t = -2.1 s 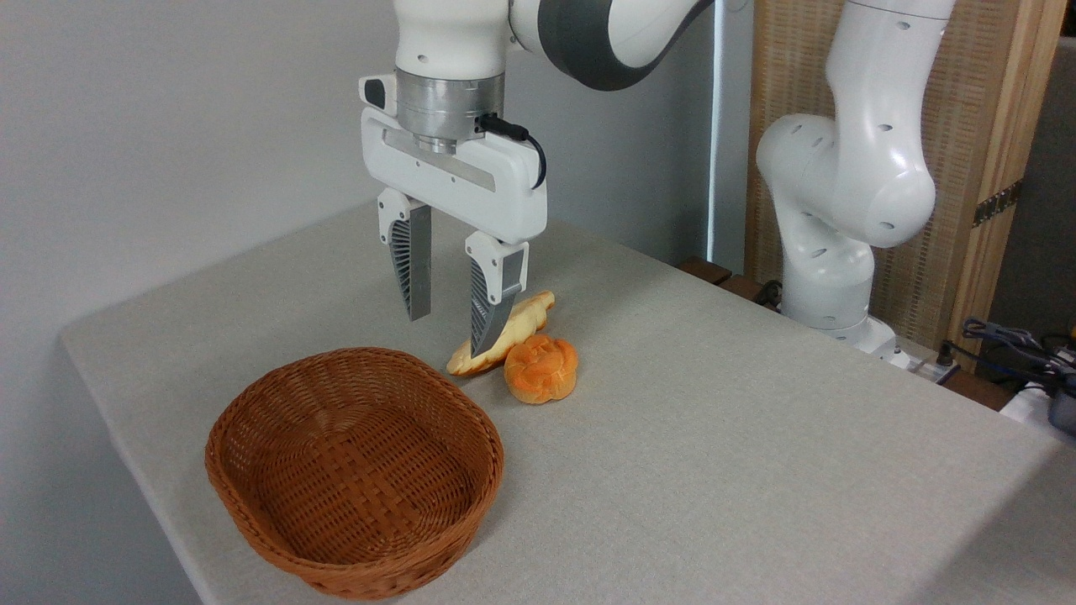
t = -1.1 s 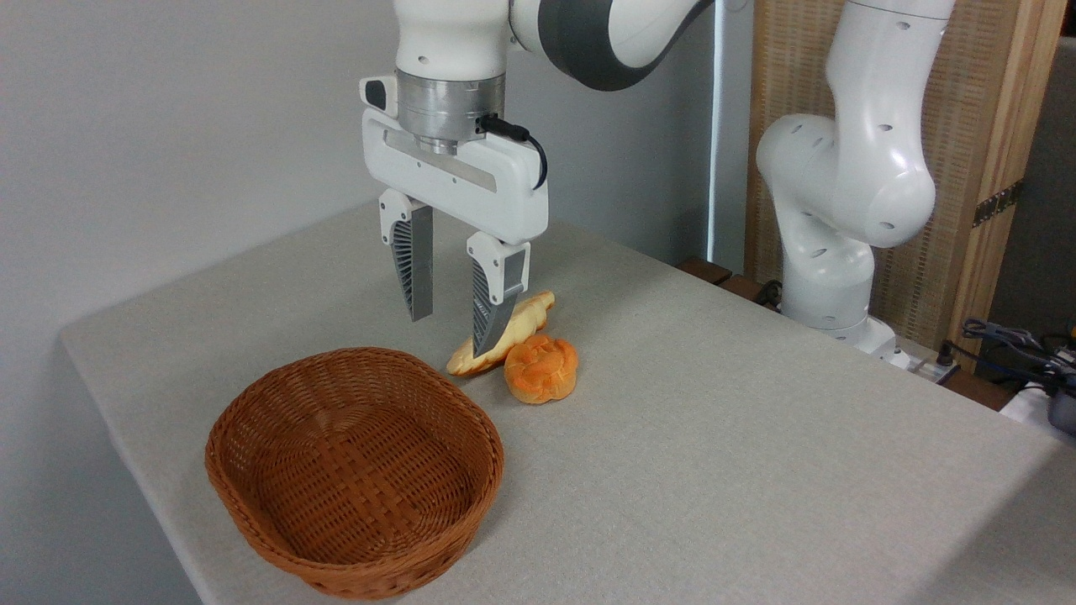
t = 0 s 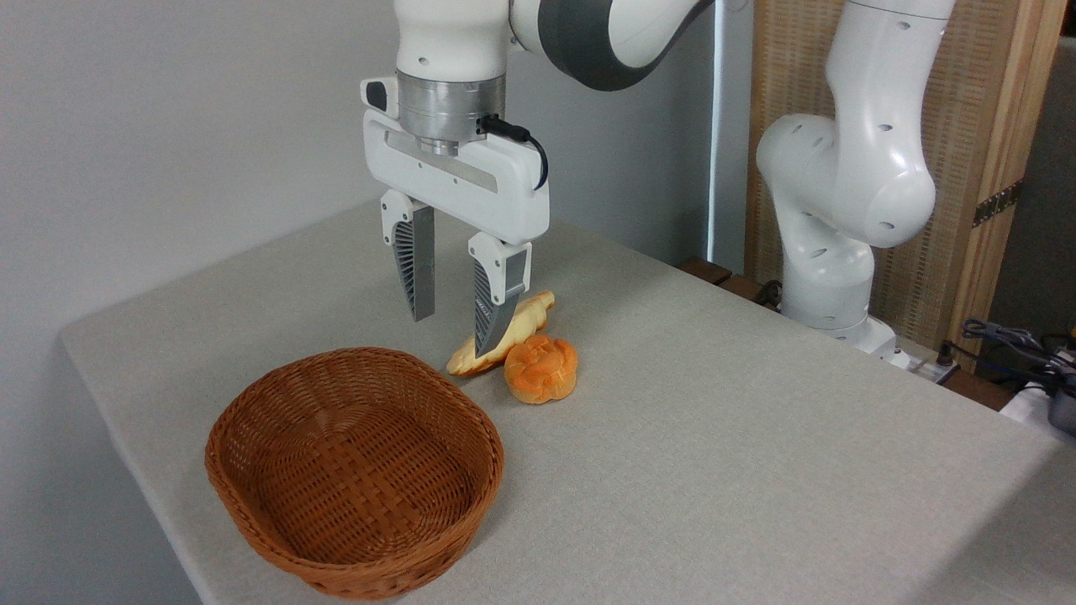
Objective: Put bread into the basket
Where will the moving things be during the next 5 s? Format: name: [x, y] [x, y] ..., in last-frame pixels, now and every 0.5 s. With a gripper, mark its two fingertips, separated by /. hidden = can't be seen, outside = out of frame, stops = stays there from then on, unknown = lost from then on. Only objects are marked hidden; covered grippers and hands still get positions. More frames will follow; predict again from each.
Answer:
long pale croissant bread: [501, 334] [501, 334] [501, 334] [501, 334] [500, 334] [499, 334] [491, 323] [474, 297] [400, 292] [326, 287] [330, 304]
robot gripper: [424, 318]/[484, 355] [426, 317]/[486, 354] [430, 316]/[489, 351] [451, 317]/[496, 348] [467, 325]/[499, 352] [471, 337]/[496, 359] [466, 325]/[484, 343] [449, 294]/[464, 309] [372, 280]/[397, 304] [294, 266]/[330, 299] [294, 281]/[338, 319]

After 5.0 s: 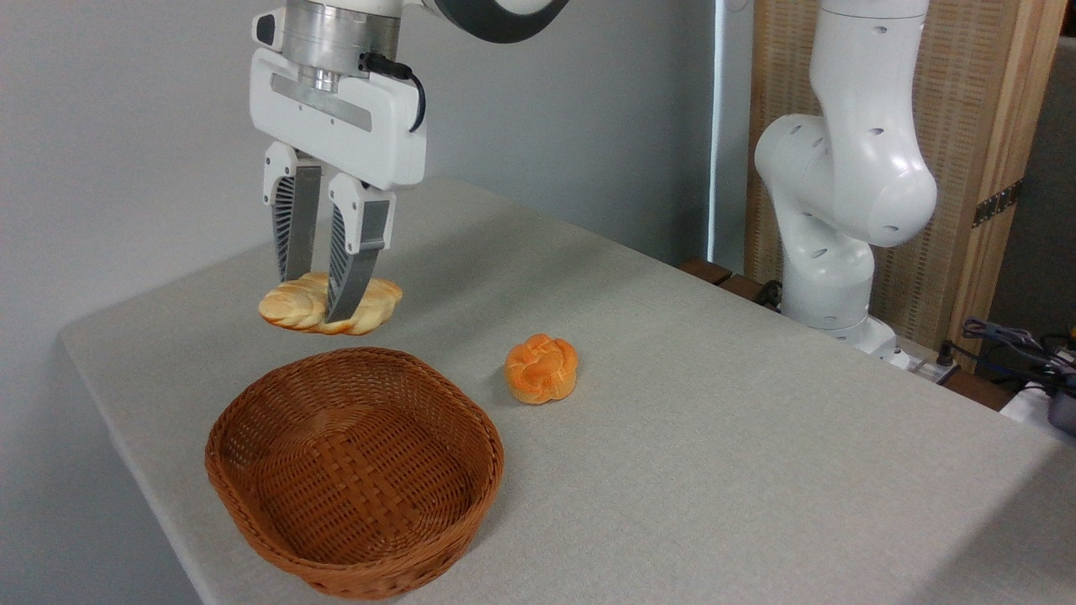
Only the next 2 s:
long pale croissant bread: [330, 304] [355, 487] stops
robot gripper: [294, 281]/[338, 319] [279, 279]/[336, 316] [333, 282]/[388, 320] [388, 285]/[440, 324] [442, 287]/[493, 328]

